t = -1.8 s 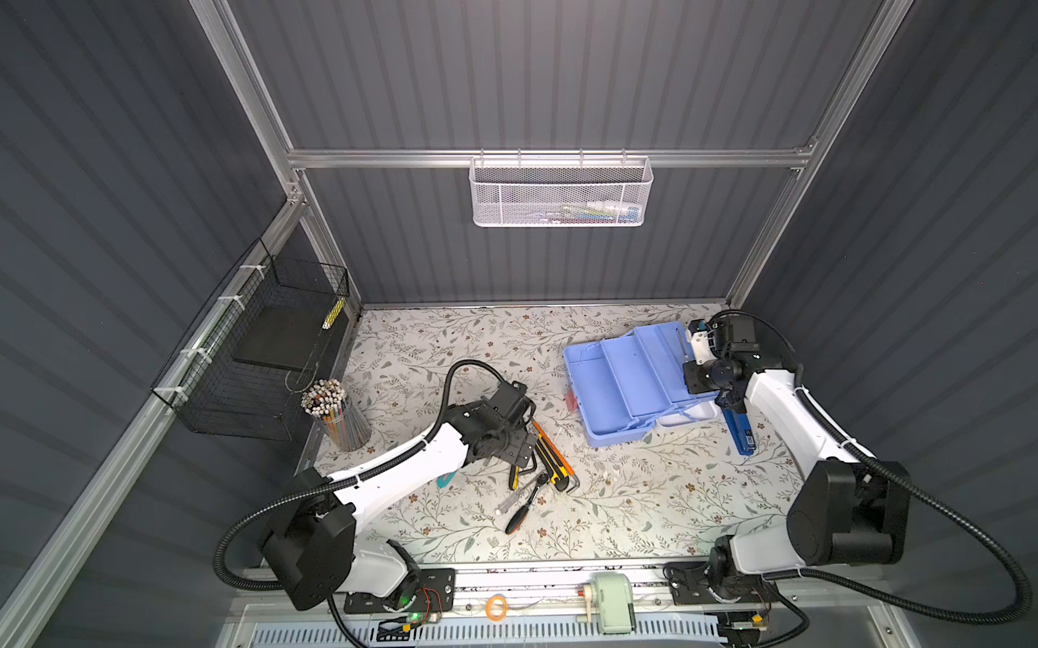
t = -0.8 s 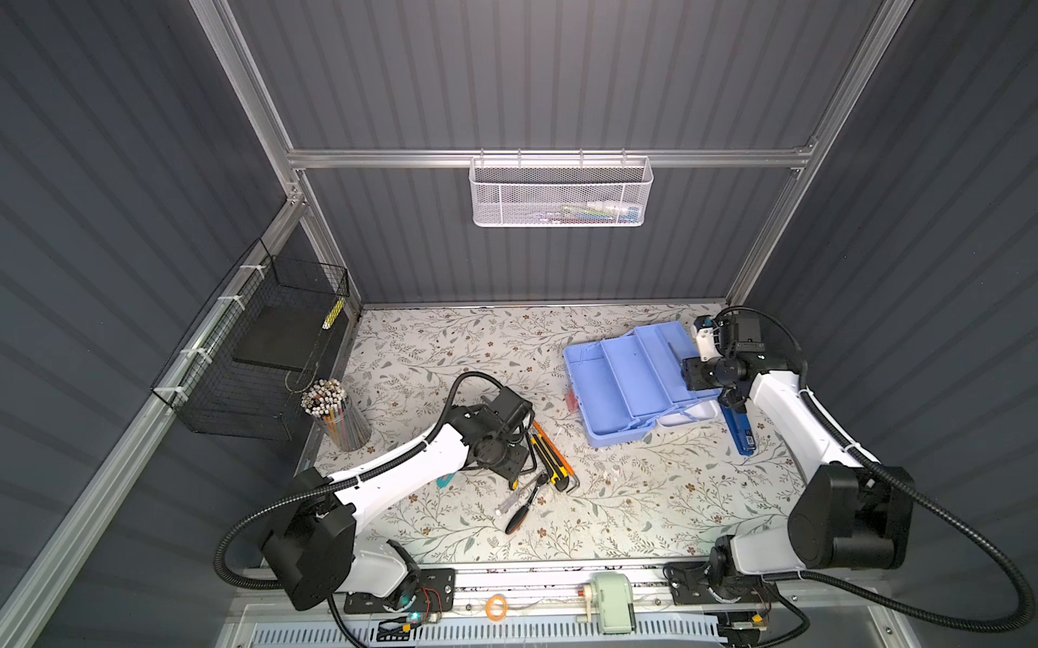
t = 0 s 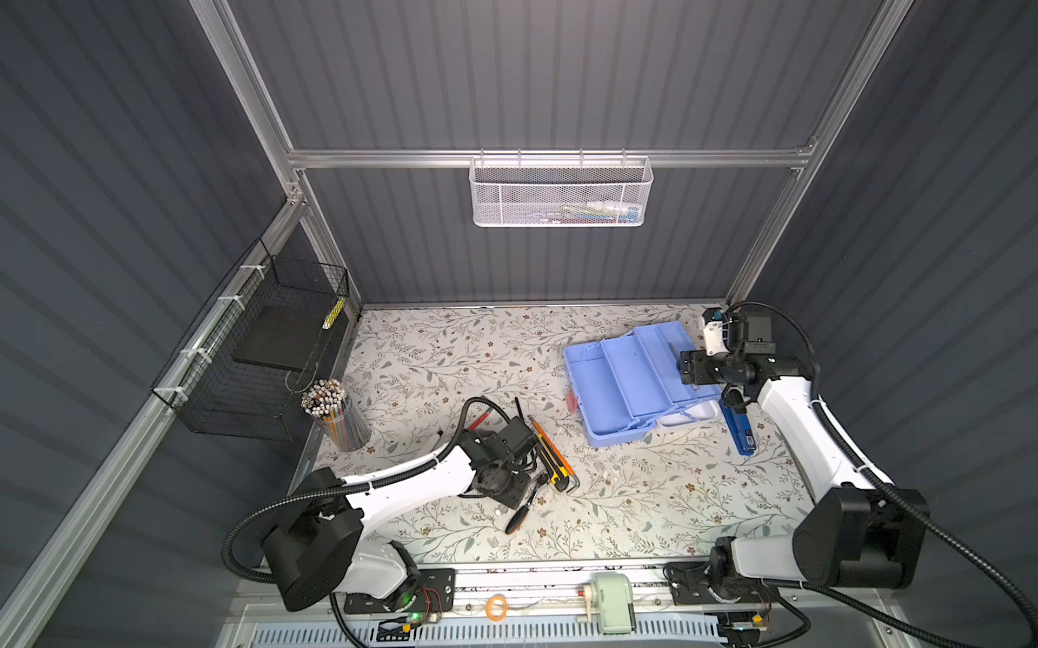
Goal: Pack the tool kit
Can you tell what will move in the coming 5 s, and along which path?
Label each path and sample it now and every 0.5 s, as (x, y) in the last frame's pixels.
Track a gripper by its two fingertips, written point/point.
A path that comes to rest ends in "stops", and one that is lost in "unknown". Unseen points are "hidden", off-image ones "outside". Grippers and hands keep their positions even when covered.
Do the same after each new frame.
clear-handled screwdriver: (516, 496) hidden hidden hidden hidden hidden hidden (598, 400) (614, 398) (631, 389) (688, 371)
robot's left gripper: (505, 488)/(522, 496) (506, 496)/(519, 502) (508, 500)/(518, 505) (510, 504)/(520, 508) (512, 504)/(518, 506) (526, 479)/(532, 481) (560, 435)/(566, 437) (597, 419)/(602, 421) (612, 414)/(617, 415) (596, 406)/(627, 416) (568, 417)/(605, 432)
robot's right gripper: (678, 365)/(713, 362) (678, 365)/(714, 362) (678, 364)/(714, 362) (681, 363)/(718, 361) (685, 360)/(723, 359) (680, 361)/(714, 361) (641, 379)/(661, 382) (609, 386)/(621, 389) (609, 387)/(612, 388) (618, 384)/(619, 384) (688, 350)/(690, 350)

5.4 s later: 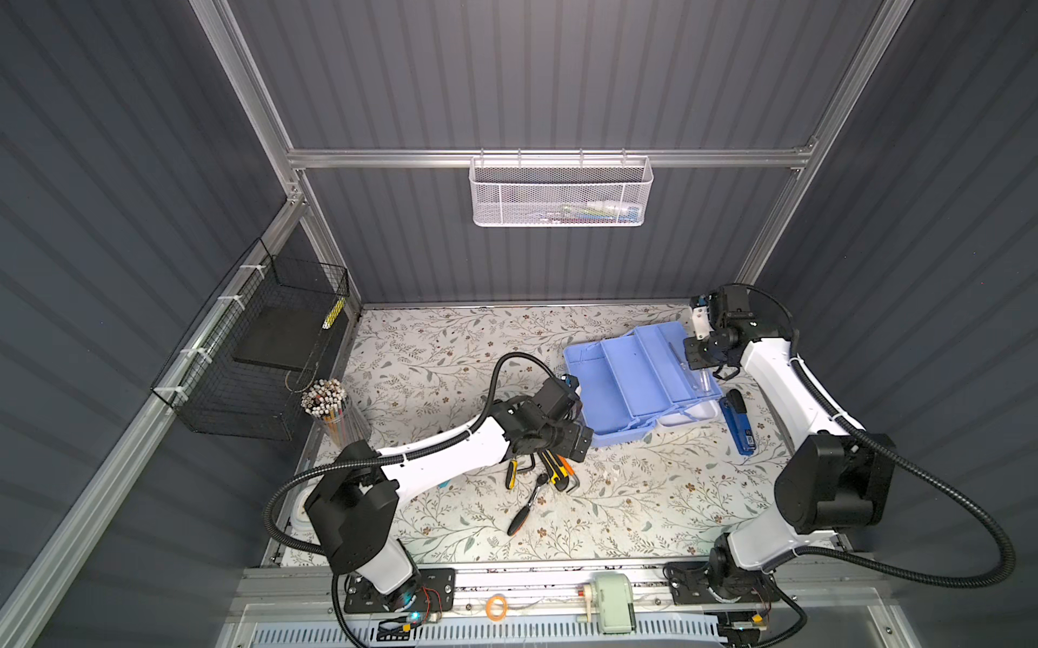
black and red ratchet wrench: (527, 504) (527, 504) (527, 504) (527, 504) (527, 504) (527, 504) (527, 504) (527, 507) (528, 502) (538, 469) (558, 416)
robot's left gripper: (551, 425)/(588, 441) (544, 428)/(582, 445) (540, 429)/(577, 445) (526, 433)/(565, 447) (513, 466)/(545, 479) (523, 489)/(546, 501) (532, 493)/(544, 500) (537, 494)/(542, 497) (534, 493)/(538, 495) (545, 465)/(548, 466) (561, 397)/(565, 397)
robot's right gripper: (696, 355)/(697, 355) (689, 356)/(691, 356) (679, 355)/(704, 350) (664, 360)/(705, 358) (657, 366)/(696, 365) (656, 365)/(695, 364) (656, 365)/(695, 365) (657, 367)/(697, 366) (658, 367)/(696, 367) (649, 374)/(675, 375) (620, 396)/(633, 396)

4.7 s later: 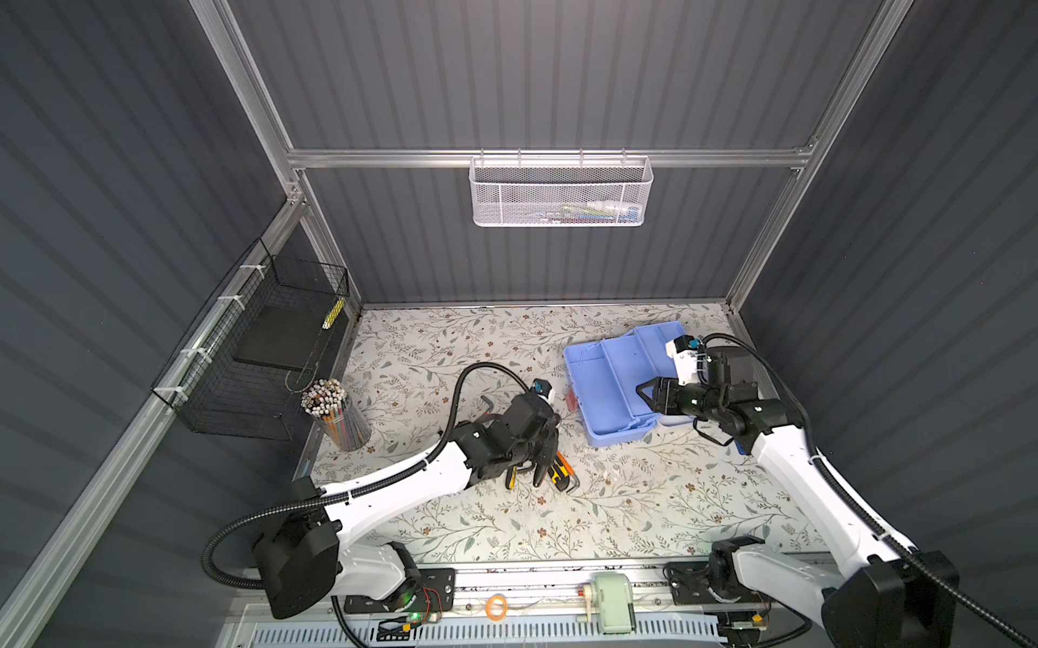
black and red ratchet wrench: (543, 454) (563, 401) (569, 386) (571, 383) (572, 383) (577, 385) (611, 381) (660, 369) (671, 364) stops
robot's left gripper: (550, 434)/(554, 435) (564, 383)/(567, 383) (572, 370)/(576, 371) (573, 369)/(576, 369) (575, 365)/(579, 365) (571, 368)/(584, 367) (541, 371)/(577, 370) (497, 408)/(537, 407) (472, 437)/(514, 438) (469, 447)/(510, 448) (471, 451)/(511, 452)
robot's right gripper: (637, 389)/(654, 390) (604, 399)/(616, 398) (583, 400)/(594, 400) (574, 398)/(585, 398) (568, 398)/(575, 399) (571, 401)/(574, 401) (606, 391)/(610, 391) (658, 388)/(663, 389) (670, 379)/(675, 378) stops

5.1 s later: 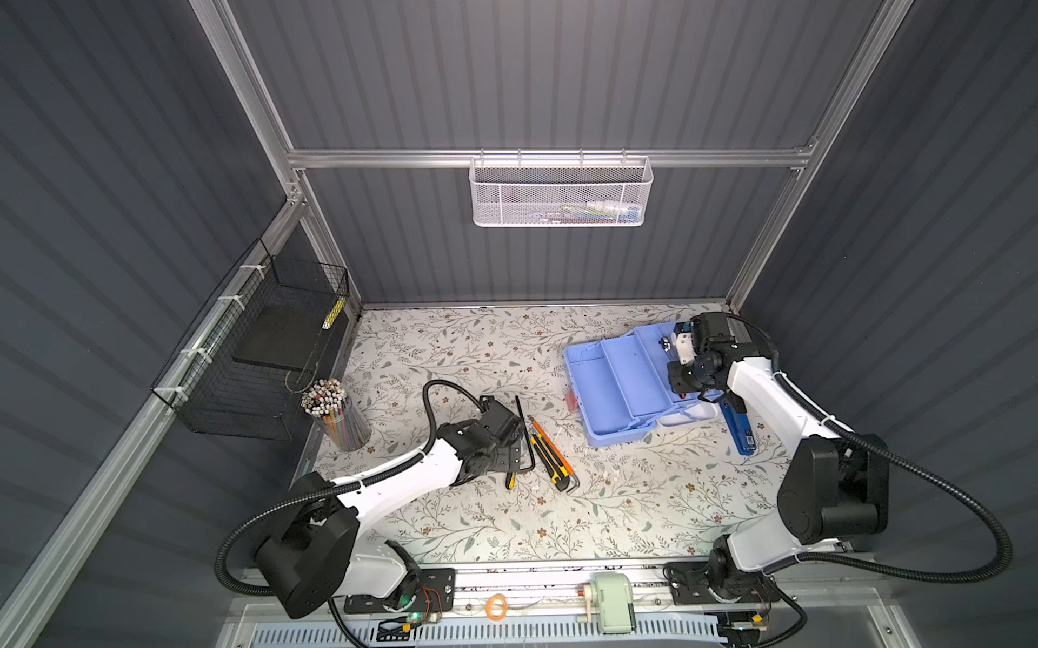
yellow and black handled wrench: (514, 460) (514, 460) (514, 460) (514, 460) (514, 460) (514, 455) (519, 442) (532, 426) (555, 410) (563, 407) (592, 394)
robot's left gripper: (471, 452)/(512, 453) (479, 460)/(513, 461) (494, 462)/(520, 463) (504, 465)/(518, 465) (508, 464)/(514, 464) (508, 458)/(514, 458) (512, 445)/(518, 445) (526, 428)/(532, 427) (551, 412)/(557, 412) (567, 415)/(572, 415) (551, 409)/(586, 412)
robot's right gripper: (673, 381)/(679, 381) (671, 379)/(681, 378) (667, 370)/(692, 369) (669, 363)/(702, 361) (668, 362)/(706, 360) (654, 368)/(689, 371) (613, 379)/(639, 382) (567, 396)/(584, 399) (552, 403)/(566, 407) (556, 401)/(560, 403) (571, 394)/(574, 394)

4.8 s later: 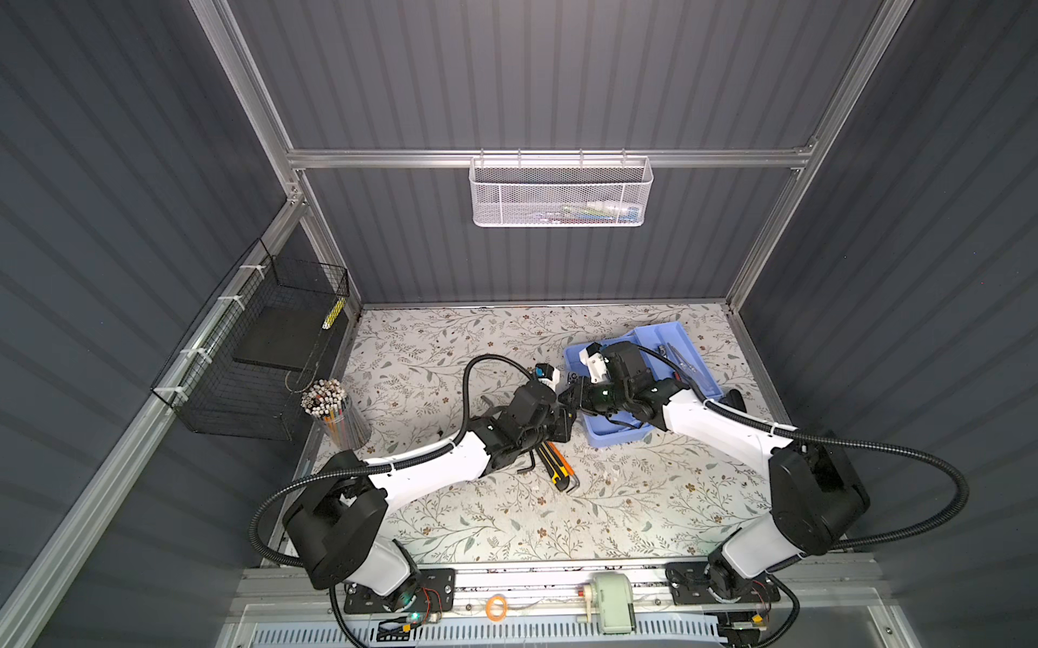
yellow and black handled wrench: (568, 405) (629, 377) (662, 363) (664, 365) (667, 369) (667, 369) (667, 369) hidden hidden hidden hidden
robot's left gripper: (567, 413)/(576, 414) (532, 403)/(571, 404) (514, 411)/(554, 411) (513, 414)/(552, 414) (512, 416)/(552, 415) (506, 416)/(546, 415) (489, 420)/(530, 419) (452, 433)/(492, 425) (443, 458)/(478, 449) stops
robot's right gripper: (559, 399)/(561, 399) (619, 368)/(621, 369) (654, 356)/(657, 356) (656, 357)/(659, 356) (650, 358)/(667, 353) (642, 352)/(682, 347) (632, 364)/(671, 365) (618, 378)/(656, 379) stops

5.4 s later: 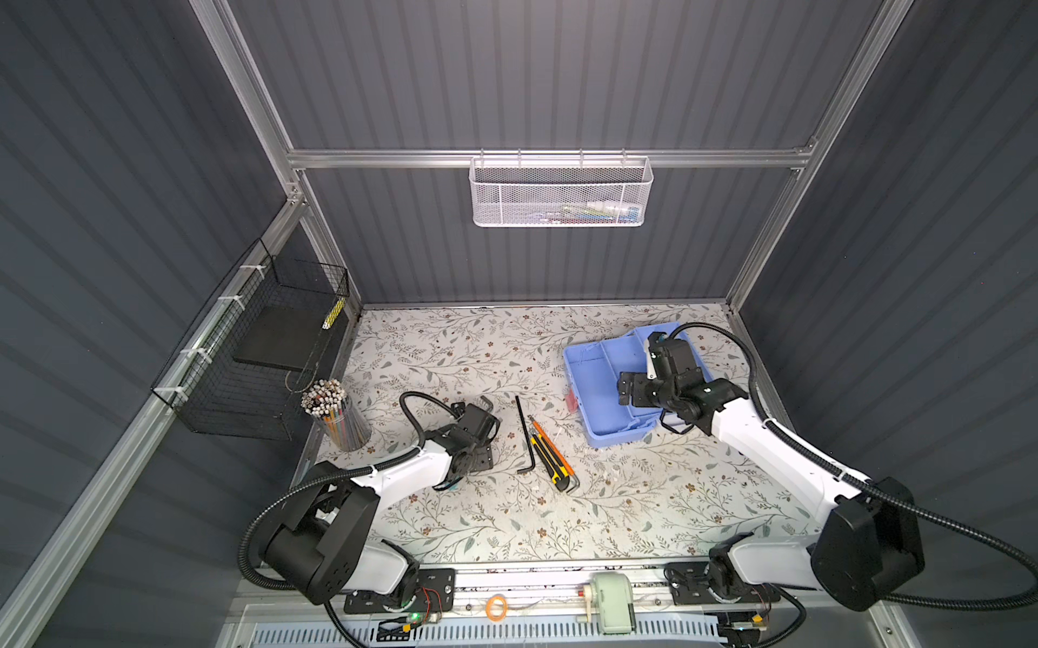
teal utility knife: hidden (478, 460) (482, 458) (495, 453) (518, 439) (542, 426) (560, 418) (570, 413) (594, 402) (634, 379) (645, 374)
robot's left gripper: (456, 459)/(484, 455) (465, 463)/(492, 460) (471, 461)/(486, 459) (488, 459)/(498, 458) (505, 443)/(516, 443) (533, 422)/(543, 422) (555, 416)/(564, 417) (562, 411)/(573, 411) (537, 414)/(572, 415) (523, 422)/(560, 422) (518, 424)/(555, 424)
robot's right gripper: (619, 384)/(657, 385) (619, 383)/(658, 385) (619, 383)/(658, 385) (620, 386)/(657, 388) (605, 383)/(634, 384) (569, 392)/(591, 394) (555, 391)/(571, 393) (557, 388)/(561, 389) (592, 369)/(597, 369) (626, 355)/(631, 353) (632, 356)/(637, 353)

